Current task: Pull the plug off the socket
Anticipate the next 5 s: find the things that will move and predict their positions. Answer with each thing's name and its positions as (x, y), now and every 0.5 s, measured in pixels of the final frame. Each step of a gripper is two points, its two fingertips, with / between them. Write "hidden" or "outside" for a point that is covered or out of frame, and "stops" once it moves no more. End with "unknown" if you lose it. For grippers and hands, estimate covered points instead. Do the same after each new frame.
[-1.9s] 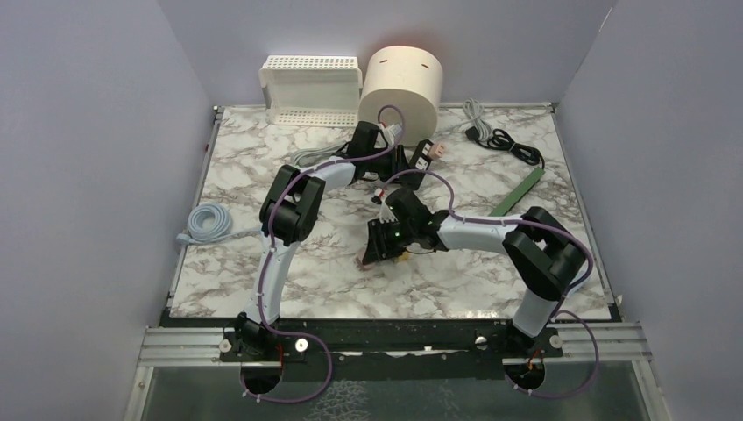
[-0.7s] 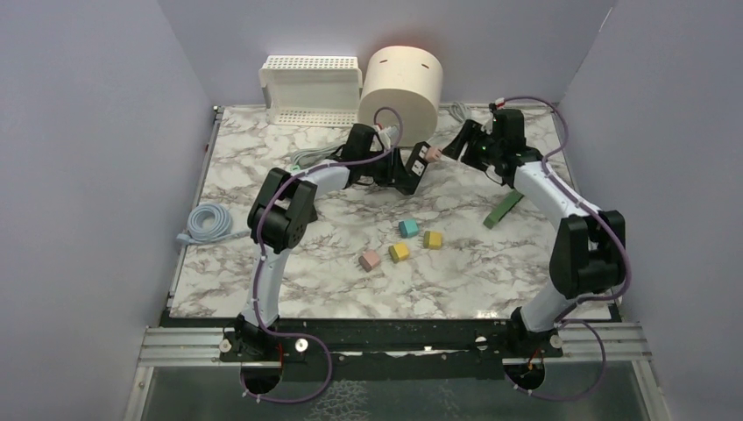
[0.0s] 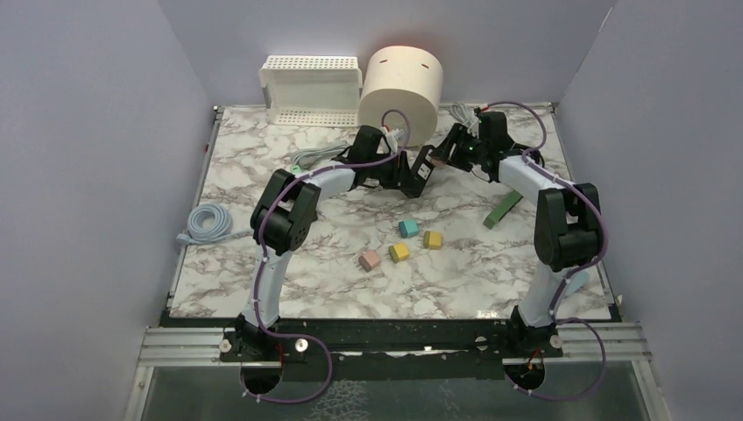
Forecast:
black power strip: (419, 170) (421, 168) (428, 163) (426, 163) (430, 159) (459, 167) (444, 174) (439, 178) stops
pink plug: (439, 157) (440, 155) (447, 149) (444, 153) (452, 169) (471, 177) (464, 179) (429, 191) (379, 211) (355, 226) (359, 234)
robot's left gripper: (413, 188)/(419, 188) (413, 186)/(419, 186) (416, 181)/(423, 181) (422, 185)/(429, 185) (422, 180)/(430, 180) (453, 188)/(460, 189) (435, 185)/(449, 187) (399, 157)/(423, 162) (303, 143)/(331, 141) (275, 165)/(305, 159) (274, 163)/(303, 155)
robot's right gripper: (432, 155)/(445, 161) (431, 157)/(437, 161) (436, 153)/(443, 156) (441, 153)/(446, 156) (435, 166)/(443, 167) (468, 178)/(476, 181) (459, 178)/(466, 180) (420, 193)/(426, 191) (354, 219)/(360, 216) (353, 242)/(358, 240) (359, 251)/(366, 247)

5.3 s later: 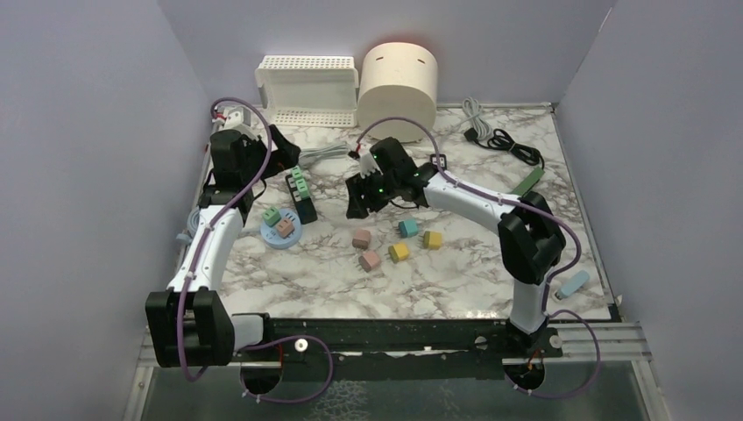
black power strip: (301, 198) (301, 198) (301, 198) (301, 198) (302, 197) (327, 189) (339, 178) (342, 174) (346, 173) (337, 177) (327, 176)
green plug: (302, 188) (302, 188) hidden hidden hidden (329, 177) (341, 163) (346, 158) (349, 156) hidden hidden
green plug: (297, 173) (297, 173) (297, 173) (297, 173) (298, 173) (323, 165) (338, 150) (342, 146) (347, 145) (341, 150) (333, 151)
bundled grey cable: (318, 155) (318, 155) (318, 155) (318, 155) (315, 152) (323, 148) (330, 145) hidden (346, 138) hidden hidden
robot's left gripper: (270, 158)/(299, 148) (284, 128)/(312, 139) (264, 123)/(291, 129) (252, 124)/(280, 122) (260, 144)/(285, 136) (304, 172)/(324, 160) (315, 177)/(334, 162) (326, 171)/(337, 158) (335, 161)/(338, 157) (329, 167)/(333, 163) (319, 161)/(325, 157)
robot's right gripper: (348, 216)/(360, 208) (317, 178)/(333, 170) (286, 195)/(305, 185) (287, 193)/(305, 184) (297, 189)/(305, 186) (325, 170)/(333, 168) (335, 164)/(343, 163) (336, 161)/(344, 159) (338, 160)/(346, 159) (329, 123)/(338, 123) (382, 139)/(388, 139)

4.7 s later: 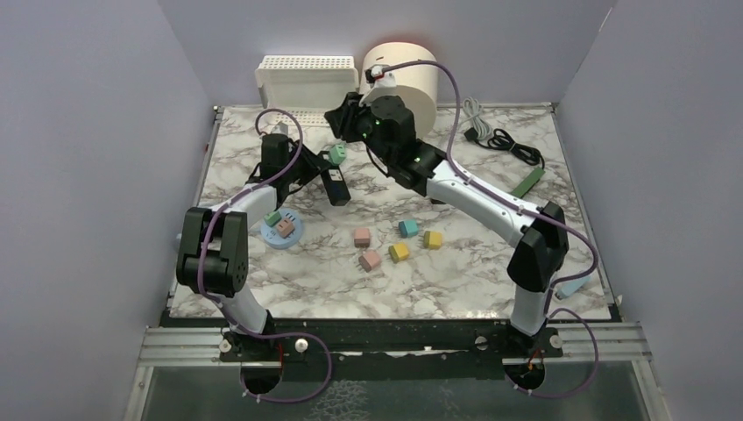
green plug: hidden (378, 184) (373, 197) (374, 204) stops
green plug: (337, 153) (331, 150) (329, 150) (329, 152) (329, 152) (330, 154) (332, 155) (333, 154) (336, 150) (338, 147) (339, 138)
robot's right gripper: (330, 113)/(339, 113) (378, 160)/(382, 159) (363, 204)/(367, 204) (361, 206)/(368, 205) (362, 196)/(375, 191) (352, 152)/(365, 146) (327, 156)/(340, 150) (329, 161)/(340, 157) (328, 162)/(335, 160) (332, 160)/(339, 157) (344, 159)/(351, 156)

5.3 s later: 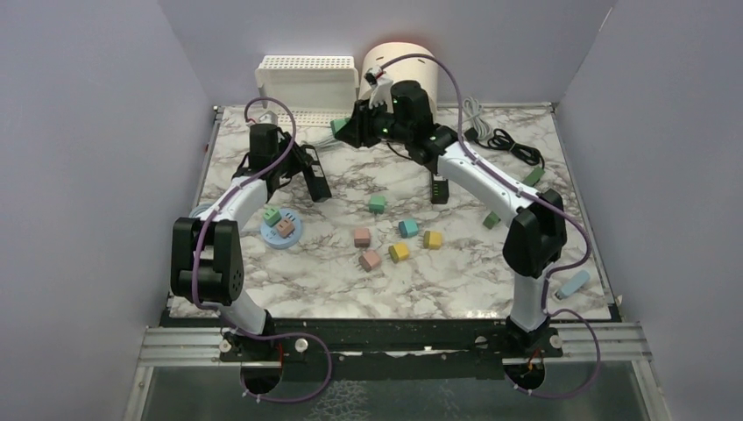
black power strip: (315, 174) (297, 164) (273, 163) (273, 169) stops
green plug: (340, 128) (388, 164) (394, 194) (399, 205) (400, 208) (400, 205) (398, 202) (398, 202) hidden hidden hidden
round blue socket: (281, 229) (281, 229) (281, 229) (281, 229) (281, 229) (281, 229) (282, 228) (292, 225) (310, 224) (318, 221) (318, 217)
green plug: (272, 216) (272, 216) (272, 216) (272, 216) (272, 216) (272, 216) (273, 216) (283, 214) (301, 211) (308, 207) (308, 202)
pink plug: (284, 228) (284, 228) (284, 228) (284, 228) (284, 228) (284, 228) (285, 226) (295, 222) (312, 221) (319, 220) hidden
bundled grey cable: (320, 143) (306, 140) (286, 134) stops
robot's left gripper: (304, 162)/(311, 158) (287, 151)/(293, 147) (260, 154)/(265, 149) (258, 162)/(268, 148) (243, 166)/(263, 145) (253, 211)/(274, 189) (262, 234)/(282, 211) (270, 226)/(288, 205) (299, 224)/(317, 205) (300, 222)/(317, 202) (301, 214)/(317, 193)
robot's right gripper: (338, 136)/(345, 133) (385, 170)/(390, 169) (390, 201)/(396, 200) (395, 211)/(402, 211) (396, 212)/(404, 213) (395, 199)/(407, 200) (389, 188)/(401, 188) (360, 184)/(370, 179) (305, 215)/(323, 195) (311, 226)/(330, 205) (308, 224)/(326, 204)

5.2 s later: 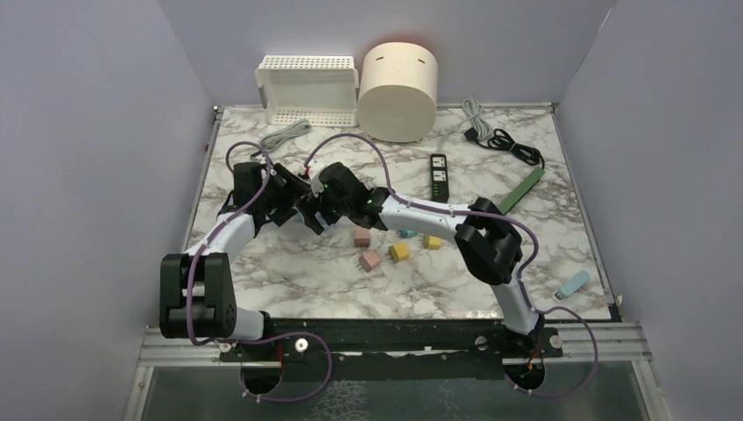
robot's left gripper: (298, 208)/(314, 187) (293, 208)/(309, 186) (293, 207)/(308, 186) (293, 216)/(309, 195) (296, 234)/(312, 213) (300, 232)/(314, 212) (305, 230)/(313, 213) (308, 220)/(310, 213) (313, 220)/(315, 213) (304, 219)/(307, 213) (304, 219)/(307, 212)
robot's right gripper: (308, 221)/(327, 201) (314, 218)/(335, 199) (315, 206)/(335, 189) (319, 218)/(335, 203) (322, 215)/(332, 206) (320, 215)/(330, 207) (315, 216)/(325, 210) (318, 217)/(329, 212) (329, 216)/(336, 213) (314, 186)/(321, 181) (322, 208)/(337, 201)

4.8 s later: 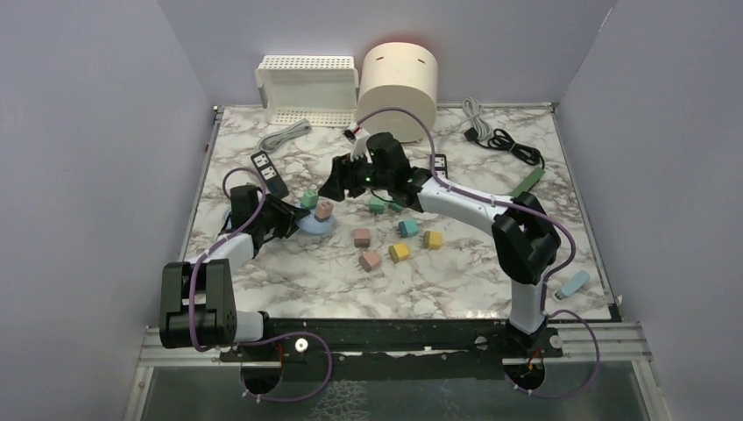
pink plug: (324, 210) (324, 210) (324, 210) (325, 210) (327, 209) (332, 193) (342, 231) (348, 251) stops
robot's right gripper: (319, 194)/(333, 187) (319, 213)/(334, 206) (318, 216)/(328, 211) (320, 214)/(328, 211) (324, 213)/(332, 210) (326, 195)/(335, 189) (344, 245)/(353, 239) (342, 259)/(352, 253) (341, 257)/(357, 247) (325, 226)/(341, 215) (309, 201)/(329, 192)

